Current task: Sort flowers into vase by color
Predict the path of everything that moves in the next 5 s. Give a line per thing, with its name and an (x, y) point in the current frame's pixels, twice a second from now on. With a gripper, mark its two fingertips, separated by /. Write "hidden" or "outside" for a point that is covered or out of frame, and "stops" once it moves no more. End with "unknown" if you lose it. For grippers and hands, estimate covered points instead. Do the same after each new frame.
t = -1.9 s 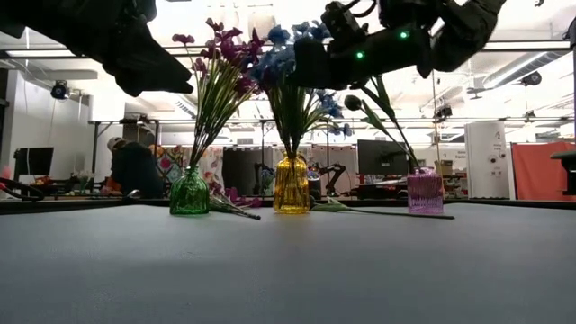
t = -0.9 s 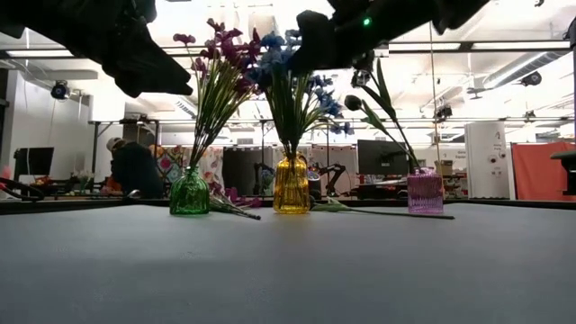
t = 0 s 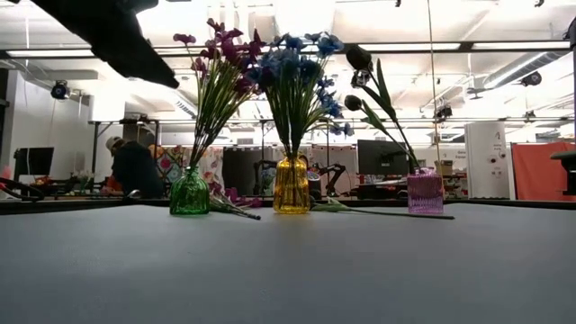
dark tulip: (351, 209) (351, 209) (351, 209) (351, 209) (354, 210) (379, 211) (411, 213) (413, 215) (413, 215) (415, 214) (409, 133)
robot's left gripper: (176, 85)/(172, 79) (172, 84)/(167, 78) (174, 82)/(169, 77) (175, 89)/(169, 86) (186, 87)/(181, 84) stops
robot's right gripper: outside (386, 54)/(391, 64) (387, 166)/(397, 160) (372, 208)/(385, 200) (388, 224)/(392, 222) (430, 220)/(430, 220) (494, 198)/(494, 198) (433, 188)/(436, 190) (392, 225)/(399, 222) (397, 221)/(397, 221) (389, 124)/(389, 125)

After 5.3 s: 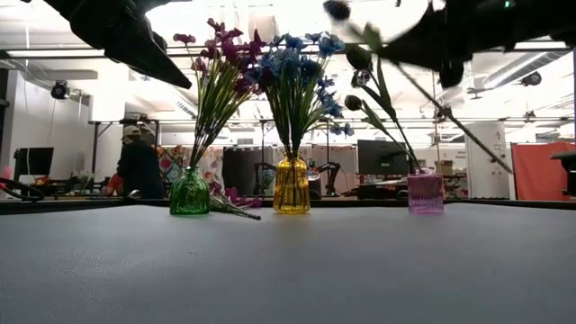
dark tulip: (404, 72) (419, 31) (419, 58) (421, 79) (418, 94) (414, 93) (410, 99) (409, 106) (409, 110) (414, 111) (430, 116)
robot's right gripper: (377, 55)/(377, 56) (409, 2)/(409, 2) (412, 45)/(413, 46) (416, 66)/(417, 67) (413, 81)/(414, 81) (409, 81)/(410, 81) (404, 86)/(404, 87) (403, 91)/(406, 92) (397, 88)/(406, 91) (400, 81)/(414, 83) (393, 92)/(409, 91)

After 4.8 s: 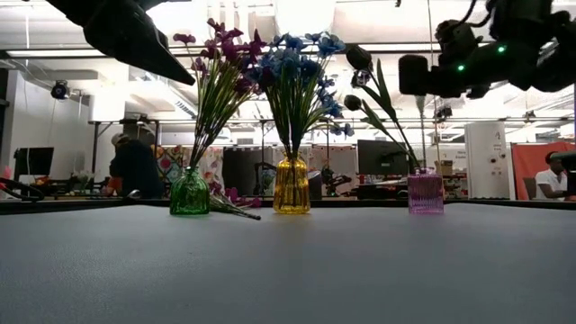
dark tulip: (421, 113) (443, 121) (464, 129) (481, 135) (480, 134) (480, 133) (479, 134) (477, 131) (473, 123) (465, 115) (451, 106)
robot's left gripper: (192, 82)/(189, 82) (192, 82)/(189, 82) (192, 83)/(189, 82) (192, 82)/(188, 82) (197, 60)/(191, 61) (198, 59)/(191, 62) (202, 52)/(195, 56) stops
robot's right gripper: (400, 88)/(416, 89) (380, 77)/(395, 76) (399, 50)/(416, 50) (457, 89)/(481, 92) (463, 112)/(488, 121) (466, 136)/(489, 146) (453, 137)/(474, 147) (452, 140)/(470, 147) (459, 146)/(463, 148) (441, 140)/(442, 140) (430, 134)/(430, 134)

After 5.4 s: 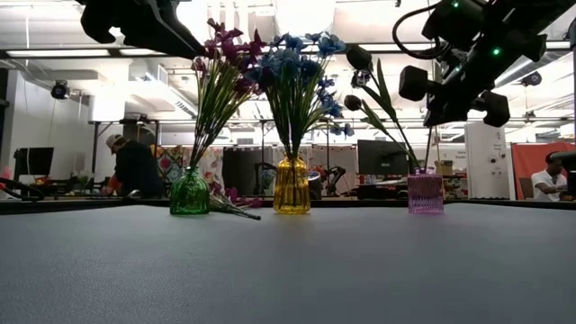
dark tulip: (439, 99) (439, 100) (428, 112) (434, 114) (439, 115) (444, 116) (450, 117) stops
robot's left gripper: (202, 52)/(195, 57) (202, 53)/(195, 57) (202, 53)/(195, 57) (202, 53)/(194, 58) (199, 59)/(191, 63) (198, 60)/(190, 64) (198, 60)/(190, 64) (194, 65)/(187, 68) (138, 78)/(124, 68) (138, 90)/(117, 77) (146, 115)/(128, 111)
robot's right gripper: (426, 125)/(426, 125) (426, 126)/(426, 126) (420, 138)/(420, 138) (415, 142)/(420, 143) (407, 141)/(425, 147) (408, 140)/(429, 149) (416, 146)/(441, 156) (437, 158)/(467, 170) (461, 151)/(484, 167) (388, 126)/(391, 143) (304, 166)/(316, 170)

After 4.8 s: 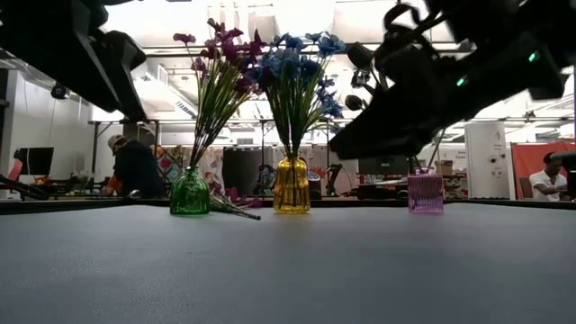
purple flower bunch: (225, 202) (225, 202) (225, 202) (223, 202) (209, 202) (198, 204) (215, 204) (250, 203) (287, 202) (302, 203) (303, 206)
green glass vase: (189, 193) (189, 193) (189, 193) (189, 193) (189, 193) (171, 192) (159, 192) stops
purple flower bunch: (217, 95) (217, 95) (217, 95) (217, 95) (217, 95) (205, 92) (197, 90) stops
robot's left gripper: (139, 116)/(117, 110) (157, 111)/(144, 109) (154, 120)/(143, 120) (151, 127)/(140, 130) (153, 126)/(143, 128) (151, 127)/(141, 130) (151, 124)/(142, 127) (146, 98)/(132, 95) (146, 93)/(133, 89) (153, 88)/(143, 82) (154, 86)/(144, 80)
robot's right gripper: (332, 145)/(339, 153) (265, 187)/(285, 187) (234, 198)/(258, 197) (244, 214)/(261, 212) (251, 218)/(257, 217) (268, 219)/(268, 218) (298, 214)/(298, 214) (348, 205)/(348, 205) (435, 182)/(435, 182) (450, 179)/(449, 177) (518, 80)/(523, 82)

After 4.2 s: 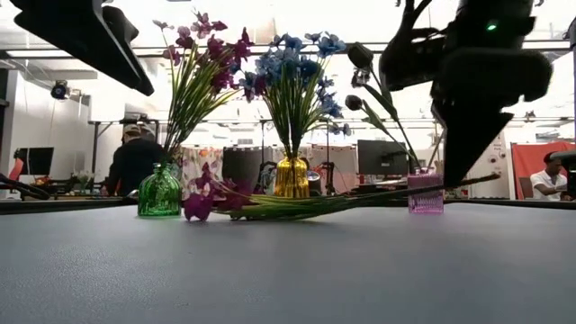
purple flower bunch: (301, 202) (303, 204) (304, 207) (304, 209) (304, 209) (304, 209) (315, 187) (342, 134) (391, 23) (399, 0) (374, 0)
robot's left gripper: (150, 90)/(138, 86) (154, 88)/(143, 83) (159, 81)/(150, 71) (177, 77)/(172, 60) (202, 64)/(203, 47) (206, 70)/(208, 53) (214, 70)/(221, 53) (182, 6)/outside outside outside outside
robot's right gripper: (452, 180)/(452, 180) (476, 154)/(473, 152) (510, 64)/(515, 69) (442, 89)/(437, 100) (366, 156)/(370, 157) (355, 220)/(362, 214) (358, 227)/(359, 226) (383, 149)/(383, 149) outside outside outside

